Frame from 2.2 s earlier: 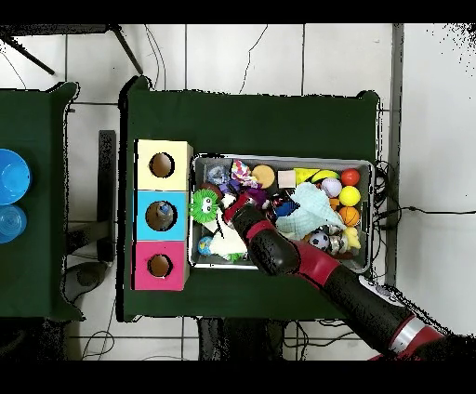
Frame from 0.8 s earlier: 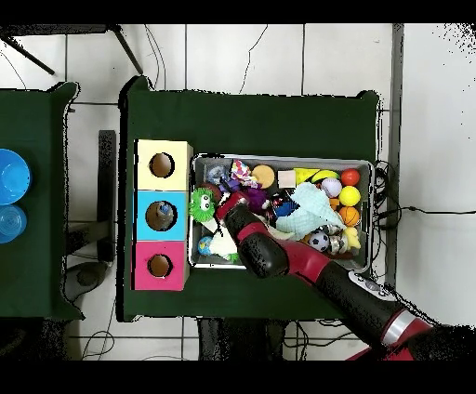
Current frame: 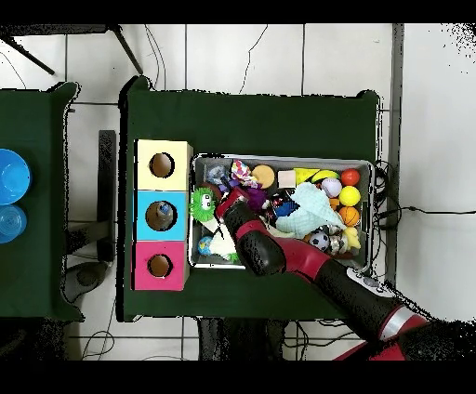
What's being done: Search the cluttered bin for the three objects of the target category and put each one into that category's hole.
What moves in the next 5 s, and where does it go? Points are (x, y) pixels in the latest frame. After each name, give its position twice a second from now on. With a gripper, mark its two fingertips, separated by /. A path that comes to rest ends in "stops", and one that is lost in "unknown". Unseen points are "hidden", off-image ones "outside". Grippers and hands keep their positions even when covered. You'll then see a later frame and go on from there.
robot gripper: (211, 196)/(225, 182) (214, 191)/(227, 178) (216, 191)/(229, 178) (217, 190)/(230, 178) (216, 190)/(228, 177) (215, 189)/(228, 177) (213, 189)/(226, 176) (213, 187)/(226, 175) (217, 187)/(229, 174) (223, 187)/(235, 175) (223, 183)/(235, 171)

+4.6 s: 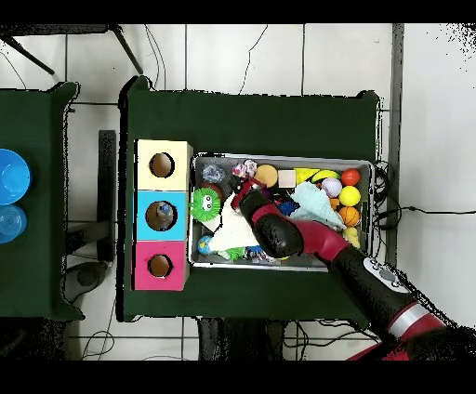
robot gripper: (225, 187)/(236, 175) (222, 182)/(234, 170) (220, 183)/(232, 171) (219, 184)/(231, 171) (219, 184)/(231, 171) (217, 185)/(229, 173) (216, 186)/(227, 174) (215, 186)/(226, 175) (211, 184)/(220, 176) stops

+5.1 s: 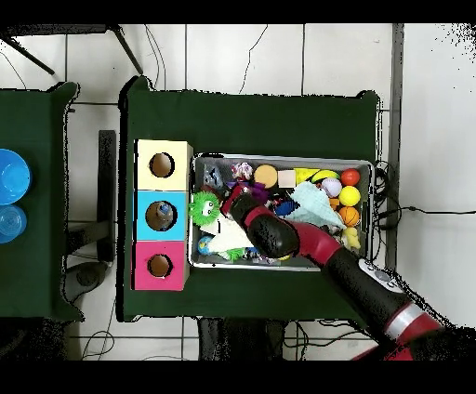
crushed clear plastic bottle: (213, 178) (232, 192) (226, 197) (200, 208) (172, 215) (160, 216) stops
robot gripper: (213, 185)/(220, 179) (231, 200)/(238, 194) (225, 207)/(231, 199) (199, 216)/(205, 208) (172, 222)/(177, 214) (158, 222)/(164, 215) (158, 225)/(164, 217) (155, 226)/(167, 212) (154, 227)/(167, 210) (156, 226)/(169, 209) (170, 225)/(183, 207)

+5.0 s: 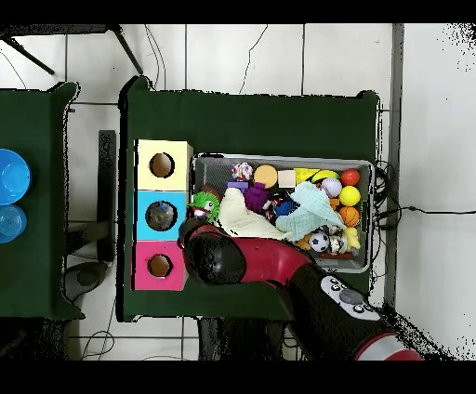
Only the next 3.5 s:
robot gripper: (170, 225)/(183, 207) (187, 221)/(199, 204) (189, 219)/(202, 202) (190, 218)/(203, 201) (191, 218)/(203, 200) (192, 216)/(205, 199) (196, 216)/(209, 199) (199, 216)/(212, 199)

